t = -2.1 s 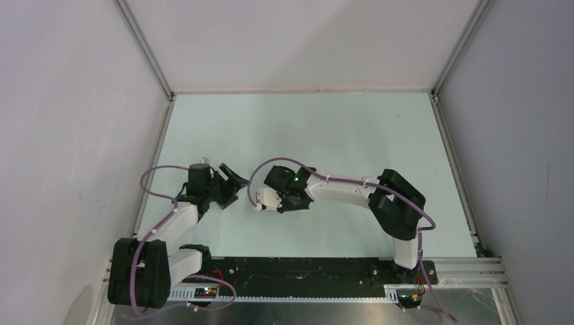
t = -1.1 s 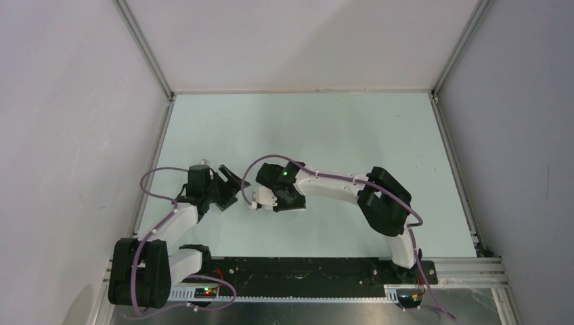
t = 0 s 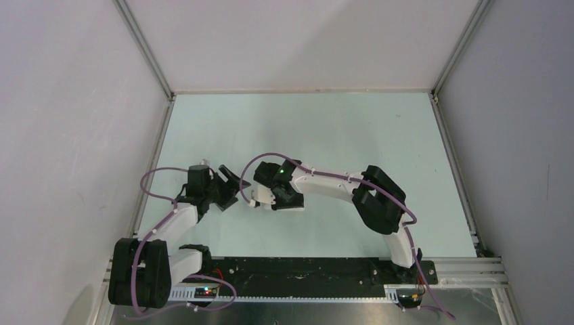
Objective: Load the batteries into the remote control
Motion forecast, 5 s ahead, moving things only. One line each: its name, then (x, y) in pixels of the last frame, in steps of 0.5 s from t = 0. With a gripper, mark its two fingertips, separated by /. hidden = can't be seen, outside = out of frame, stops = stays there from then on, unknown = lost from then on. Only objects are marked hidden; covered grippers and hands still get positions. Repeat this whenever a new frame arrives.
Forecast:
robot's left gripper: (237, 198)/(249, 184) (237, 198)/(249, 184) (237, 198)/(249, 183) (238, 201)/(249, 187) (238, 200)/(249, 187) (239, 199)/(249, 186) (239, 200)/(250, 186) (258, 190)/(269, 183) (265, 187)/(275, 182) stops
robot's right gripper: (300, 205)/(299, 199) (300, 205)/(300, 199) (298, 205)/(298, 199) (298, 203)/(298, 198) (299, 199)/(298, 194) (299, 198)/(298, 193) (296, 192)/(295, 186) (291, 196)/(291, 190) (286, 194)/(286, 187) stops

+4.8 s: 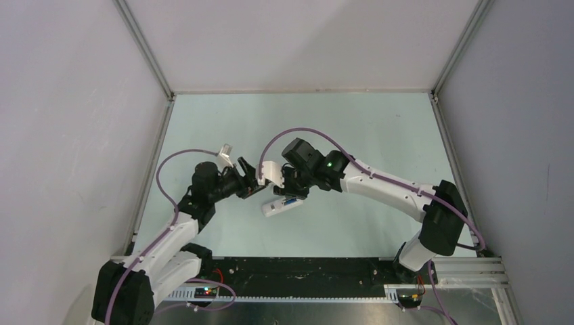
white battery cover: hidden hidden hidden (277, 189) (273, 182) (270, 180) (269, 182) (268, 182) (268, 183) (280, 185) (294, 194)
robot's left gripper: (266, 184)/(274, 177) (272, 188)/(277, 184) (277, 187)/(277, 187) (276, 186)/(276, 186) (271, 180)/(271, 180) (267, 177)/(267, 177) (265, 179)/(265, 179) (265, 178)/(265, 178) (264, 180)/(264, 177) (260, 196)/(267, 185) (254, 212)/(266, 201)
robot's right gripper: (287, 196)/(287, 189) (284, 194)/(284, 187) (284, 195)/(284, 189) (292, 208)/(298, 182) (292, 185)/(308, 181) (278, 175)/(285, 178) (276, 173)/(281, 178) (271, 177)/(272, 179) (270, 178)/(271, 179) (288, 174)/(289, 175) (298, 190)/(299, 190)

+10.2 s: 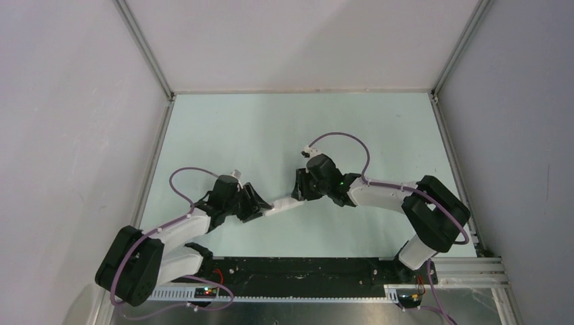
robot's left gripper: (262, 213)/(270, 207) (262, 213)/(270, 207) (262, 213)/(270, 207) (262, 213)/(270, 207) (262, 213)/(271, 207) (262, 213)/(271, 207) (262, 213)/(271, 207) (262, 213)/(272, 207) (256, 208)/(268, 201) (263, 215)/(270, 212) (266, 222)/(273, 221)
robot's right gripper: (293, 195)/(301, 193) (295, 195)/(300, 194) (296, 197)/(301, 196) (296, 197)/(299, 197) (295, 196)/(297, 196) (294, 197)/(297, 196) (292, 197)/(297, 195) (290, 195)/(299, 191) (287, 193)/(301, 184) (290, 181)/(294, 180) (298, 194)/(300, 192)

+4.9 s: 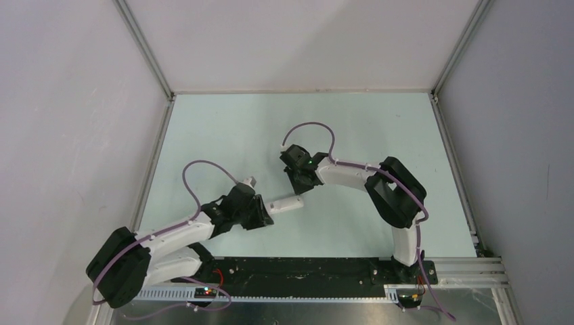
white remote control: (283, 206) (283, 207) (281, 207) (281, 205) (274, 193) (267, 182) (260, 174) (254, 167) (252, 167) (250, 168) (249, 173)
white battery cover: (290, 204) (288, 210) (286, 212) hidden hidden (270, 186) (264, 180) (258, 174) (257, 174) (255, 175) hidden
robot's left gripper: (265, 223)/(272, 222) (272, 215)/(278, 214) (250, 212)/(262, 206) (240, 212)/(253, 202) (244, 208)/(257, 200) (243, 179)/(256, 176) (242, 164)/(251, 165) (247, 154)/(249, 159) (251, 154)/(253, 157) (257, 157)/(258, 158) (255, 162)/(259, 159)
robot's right gripper: (298, 192)/(300, 191) (301, 207)/(307, 204) (284, 218)/(301, 203) (288, 216)/(296, 207) (286, 217)/(294, 210) (270, 191)/(276, 188) (263, 183)/(265, 181) (261, 183)/(262, 182) (260, 182)/(260, 182) (258, 183)/(258, 183) (265, 179)/(272, 181)

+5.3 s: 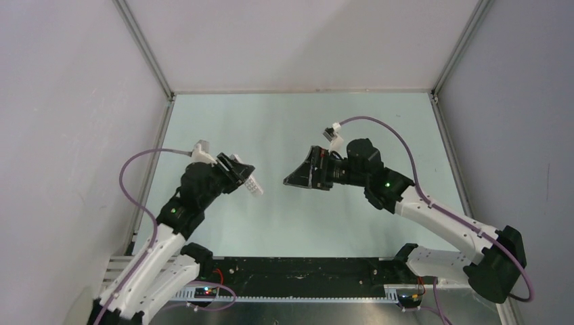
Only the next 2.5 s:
white remote control: (248, 176) (247, 185) stops
robot's left gripper: (244, 172)/(252, 166) (241, 182)/(253, 178) (241, 186)/(252, 183) (235, 187)/(253, 182) (232, 179)/(255, 171) (199, 178)/(221, 176)
robot's right gripper: (284, 181)/(297, 183) (301, 196)/(317, 198) (302, 197)/(318, 200) (308, 197)/(324, 200) (330, 196)/(348, 201) (411, 187)/(425, 195)

